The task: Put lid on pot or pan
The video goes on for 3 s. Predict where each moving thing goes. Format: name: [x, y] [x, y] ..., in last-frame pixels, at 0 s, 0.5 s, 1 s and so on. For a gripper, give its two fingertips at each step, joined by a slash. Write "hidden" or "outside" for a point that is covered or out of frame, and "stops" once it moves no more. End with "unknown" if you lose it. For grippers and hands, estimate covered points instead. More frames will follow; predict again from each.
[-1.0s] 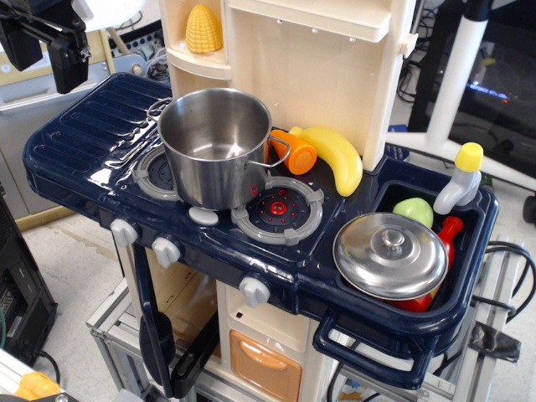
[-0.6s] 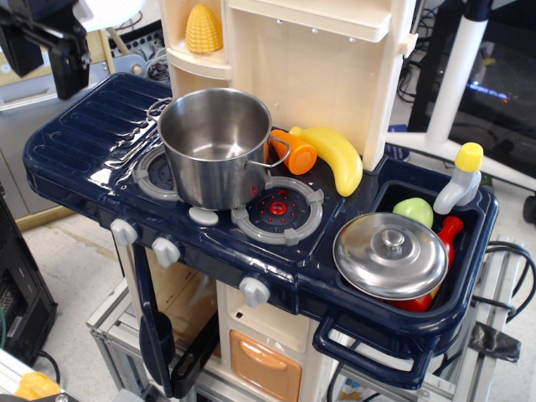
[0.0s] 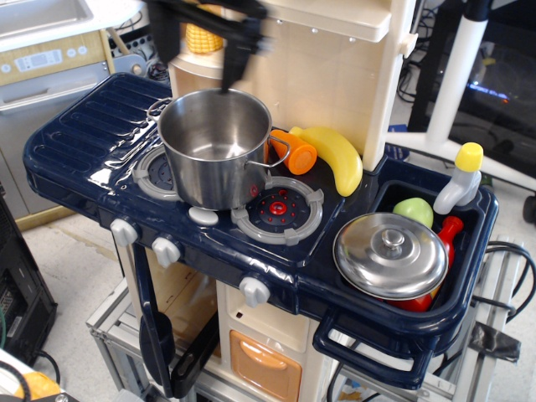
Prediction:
steel pot lid: [390, 255] [390, 255] [390, 255] [390, 255] [389, 255] [385, 255] [377, 234]
red ketchup bottle: [428, 268] [428, 268] [428, 268] [428, 268] [428, 268] [416, 271] [412, 269]
black robot gripper: [166, 64]/[226, 90] [305, 120]/[375, 148] [364, 181]/[434, 204] [365, 216]/[431, 236] [358, 239]/[417, 257] [374, 244]/[402, 250] [366, 222]/[394, 229]

